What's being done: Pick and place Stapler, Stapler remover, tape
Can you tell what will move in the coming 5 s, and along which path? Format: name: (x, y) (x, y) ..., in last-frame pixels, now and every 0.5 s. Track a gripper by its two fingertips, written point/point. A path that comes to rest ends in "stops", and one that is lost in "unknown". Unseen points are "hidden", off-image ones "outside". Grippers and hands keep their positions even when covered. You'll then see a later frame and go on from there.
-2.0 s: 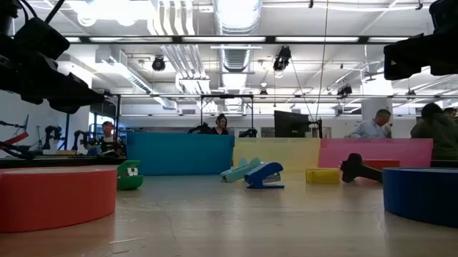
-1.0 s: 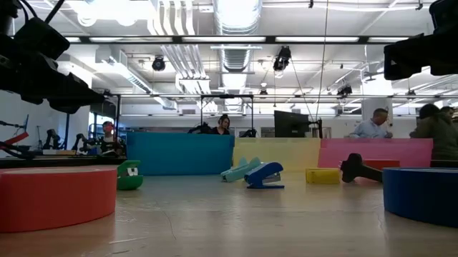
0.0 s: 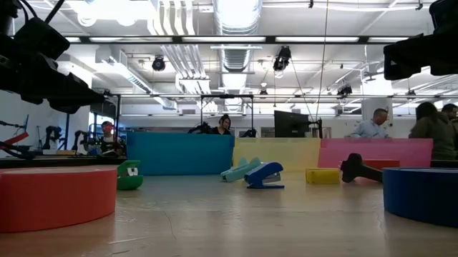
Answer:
robot's left gripper: (99, 105)/(89, 100) (99, 105)/(89, 100) (99, 105)/(89, 100) (99, 105)/(89, 100) (99, 104)/(89, 100) (99, 104)/(89, 100) (111, 78)/(102, 79) (117, 61)/(116, 56) (122, 43)/(116, 33) (136, 56)/(123, 46) (150, 112)/(134, 103)
robot's right gripper: (396, 48)/(386, 51) (395, 48)/(386, 51) (396, 48)/(386, 51) (396, 48)/(386, 51) (396, 48)/(386, 51) (395, 46)/(386, 48) outside outside/(369, 8) outside/(359, 1) (349, 3)/(341, 9) (328, 12)/(324, 18)

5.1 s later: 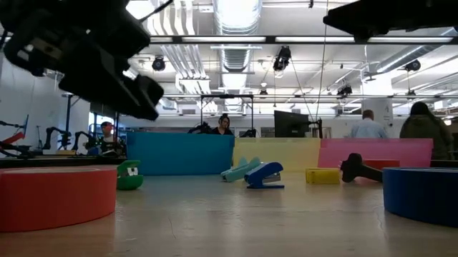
green stapler: (128, 175) (119, 175) (112, 174) (99, 174) (94, 174) (94, 174) (130, 138) (170, 106) (188, 120) hidden hidden
robot's left gripper: (154, 115)/(138, 107) (151, 161)/(131, 159) (133, 148)/(111, 143) (121, 156)/(97, 153) (118, 147)/(99, 147) (107, 160)/(88, 161) (107, 159)/(100, 159) (183, 94)/(180, 95) (184, 132)/(184, 133) (170, 152)/(170, 158) (183, 131)/(184, 135)
robot's right gripper: (326, 17)/(322, 22) (321, 23)/(317, 28) (321, 28)/(316, 32) (321, 28)/(316, 32) (321, 28)/(316, 32) (321, 28)/(316, 32) (321, 28)/(316, 32) (321, 28)/(316, 32) (321, 29)/(316, 31) (321, 29)/(316, 32) (322, 33)/(317, 38)

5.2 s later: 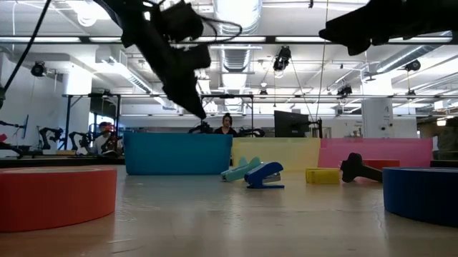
blue stapler: (264, 176) (264, 176) (264, 176) (263, 175) (259, 174) (241, 140) (218, 91) hidden hidden hidden hidden
robot's left gripper: (202, 117)/(203, 116) (228, 102)/(227, 94) (261, 120)/(264, 109) (269, 161)/(273, 154) (260, 186)/(265, 184) (253, 133)/(255, 130) (193, 106)/(196, 107) (180, 151)/(182, 153) (189, 128)/(191, 129) (194, 108)/(194, 108) (193, 108)/(193, 108)
robot's right gripper: (325, 27)/(318, 35) (306, 60)/(300, 67) (302, 87)/(294, 89) (305, 89)/(295, 88) (300, 79)/(291, 78) (301, 82)/(292, 82) (302, 83)/(293, 83) (302, 83)/(293, 84) (305, 81)/(295, 83) (317, 106)/(304, 111) (323, 172)/(310, 169)

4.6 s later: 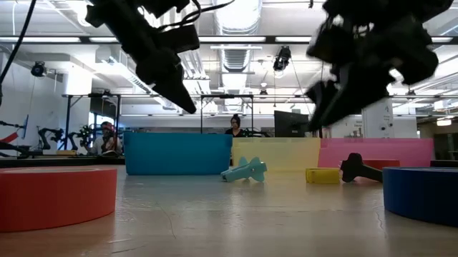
yellow stapler: (323, 176) (323, 176) (310, 164) (260, 119) hidden hidden hidden hidden hidden hidden hidden
robot's left gripper: (192, 108)/(192, 109) (194, 108)/(194, 108) (193, 108)/(193, 108) (194, 88)/(194, 88) (187, 85)/(188, 86) (180, 91)/(180, 92) (174, 96)/(175, 97) stops
robot's right gripper: (324, 128)/(311, 132) (322, 178)/(309, 174) (323, 186)/(316, 184) (227, 95)/(227, 94) (199, 101)/(201, 101) (180, 141)/(183, 139) (182, 145)/(188, 141) (206, 110)/(210, 109) (281, 93)/(280, 96) (364, 140)/(358, 141) (365, 154)/(357, 155)

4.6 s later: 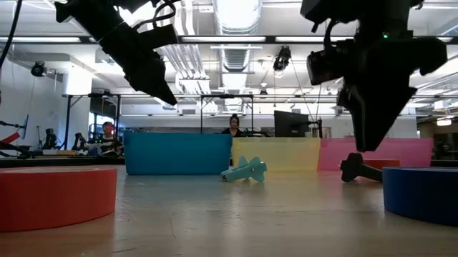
black staple remover: (361, 169) (362, 169) (363, 169) (361, 167) (320, 132) (267, 95) (267, 118) (271, 130) (270, 130) hidden hidden
robot's right gripper: (369, 148)/(362, 149) (364, 158)/(357, 159) (355, 172)/(345, 172) (360, 178)/(353, 177) (307, 137)/(305, 138) (251, 85)/(253, 83) (258, 120)/(260, 120) (261, 127)/(263, 126) (256, 124)/(259, 124) (246, 121)/(252, 121) (216, 110)/(222, 112)

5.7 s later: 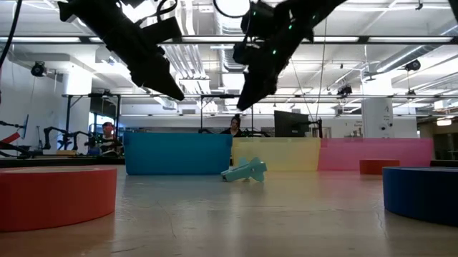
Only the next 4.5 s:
mint green staple remover: (245, 170) (245, 170) (245, 170) (248, 169) (255, 167) (262, 166) (264, 147) (266, 128) hidden hidden
robot's left gripper: (180, 94)/(181, 95) (187, 93)/(188, 93) (191, 90)/(191, 90) (192, 89)/(192, 89) (192, 89)/(192, 89) (192, 89)/(192, 89) (192, 89)/(192, 89) (189, 92)/(190, 92) stops
robot's right gripper: (239, 107)/(242, 109) (257, 114)/(254, 117) (244, 124)/(240, 126) (253, 167)/(247, 165) (259, 172)/(255, 168) (269, 178)/(267, 177) (255, 156)/(253, 155) (267, 124)/(266, 122) (272, 146)/(272, 145) (276, 155)/(275, 152)

